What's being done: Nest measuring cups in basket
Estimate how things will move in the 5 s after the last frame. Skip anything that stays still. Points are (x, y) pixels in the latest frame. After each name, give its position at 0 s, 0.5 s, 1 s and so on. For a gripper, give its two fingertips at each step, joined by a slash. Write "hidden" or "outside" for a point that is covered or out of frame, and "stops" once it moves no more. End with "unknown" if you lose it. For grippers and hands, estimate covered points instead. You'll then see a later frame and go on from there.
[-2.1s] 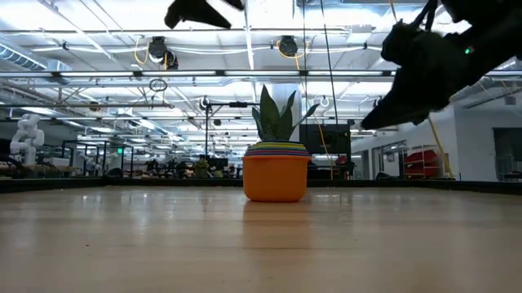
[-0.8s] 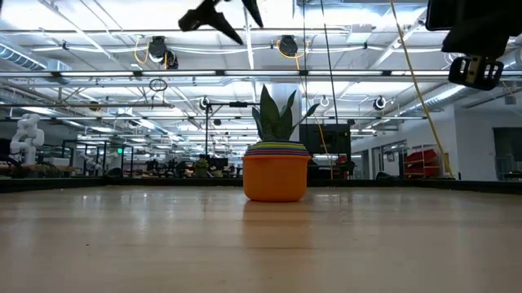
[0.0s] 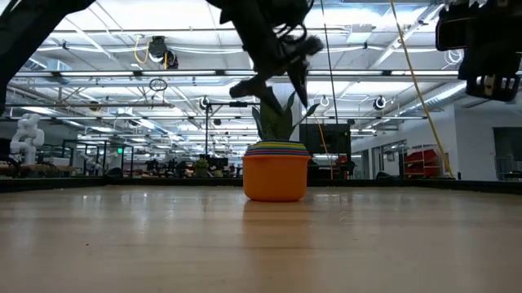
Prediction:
stack of colorful measuring cups: (277, 171) (277, 171) (277, 171) (277, 171) (274, 171) (269, 170) stops
robot's left gripper: (286, 118)/(306, 108) (261, 151)/(295, 143) (272, 163)/(306, 155) (266, 171)/(292, 169) (271, 174)/(296, 171) (276, 172)/(302, 166) (282, 166)/(309, 158) (297, 158)/(337, 140) (287, 163)/(327, 151) (282, 178)/(322, 170) (289, 177)/(323, 170)
robot's right gripper: (462, 72)/(462, 74) (459, 84)/(460, 87) (458, 78)/(459, 81) (463, 78)/(464, 80) (468, 77)/(468, 80) (470, 77)/(470, 79) (472, 76)/(472, 79) (472, 78)/(472, 80) (475, 81)/(475, 84) stops

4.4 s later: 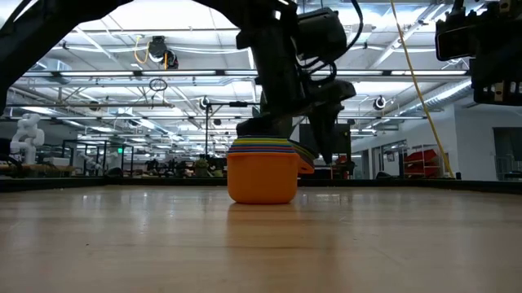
stack of colorful measuring cups: (266, 169) (266, 169) (266, 169) (265, 169) (264, 169) (251, 168) (223, 146) (189, 100) (135, 55) (69, 26) (2, 18)
robot's left gripper: (285, 174)/(325, 165) (287, 177)/(325, 170) (292, 176)/(320, 170) (297, 175)/(315, 171) (298, 175)/(314, 171) (287, 178)/(301, 175) (266, 166)/(280, 163) (237, 128)/(251, 125) (180, 92)/(192, 91) (134, 59)/(149, 56) (9, 35)/(29, 35)
robot's right gripper: (475, 81)/(475, 83) (476, 81)/(476, 83) (476, 81)/(476, 83) (477, 81)/(477, 84) (479, 83)/(479, 86) (483, 82)/(483, 85) (478, 85)/(477, 87) (477, 100)/(477, 103) (478, 101)/(478, 103) (473, 85)/(471, 88) (466, 86)/(465, 89)

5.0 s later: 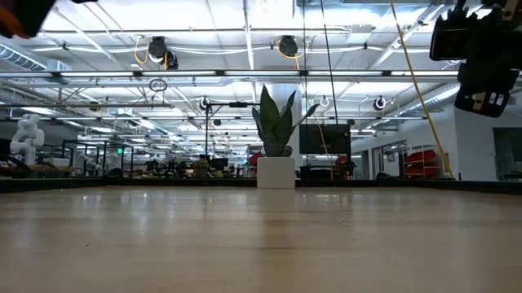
robot's left gripper: (9, 35)/(29, 35) outside outside outside outside outside outside outside outside (44, 57)/(46, 50) (82, 62)/(82, 60)
robot's right gripper: (466, 86)/(465, 89) (433, 78)/(433, 81) (426, 72)/(427, 74) (421, 79)/(421, 81) (421, 79)/(421, 81) (417, 72)/(417, 74) (416, 72)/(417, 74) (415, 77)/(416, 80) (400, 55)/(401, 56) outside (387, 4)/(387, 4)

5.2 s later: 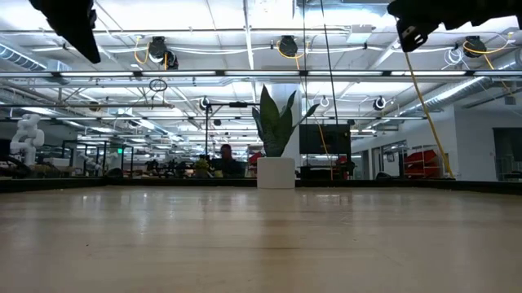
robot's left gripper: (99, 63)/(98, 62) (146, 54)/(147, 54) (178, 63)/(178, 63) (197, 76)/(197, 76) (193, 88)/(193, 88) (197, 83)/(197, 83) (196, 74)/(196, 74) (197, 71)/(197, 71) (197, 71)/(197, 71) (183, 74)/(183, 73) (167, 80)/(167, 79)
robot's right gripper: (390, 5)/(390, 5) (423, 23)/(423, 23) (411, 40)/(411, 40) (412, 67)/(412, 67) (416, 84)/(416, 84) (409, 82)/(409, 82) (407, 84)/(407, 84) (402, 77)/(402, 77) (408, 80)/(408, 80) (408, 84)/(408, 84) (406, 67)/(406, 67)

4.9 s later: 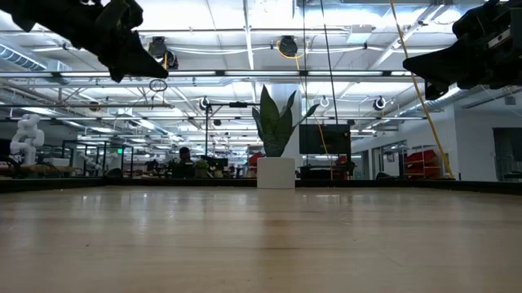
robot's left gripper: (170, 76)/(170, 76) (152, 100)/(152, 100) (137, 109)/(137, 108) (134, 91)/(134, 91) (130, 76)/(130, 76) (129, 76)/(129, 76) (130, 85)/(130, 85) (128, 75)/(128, 75) stops

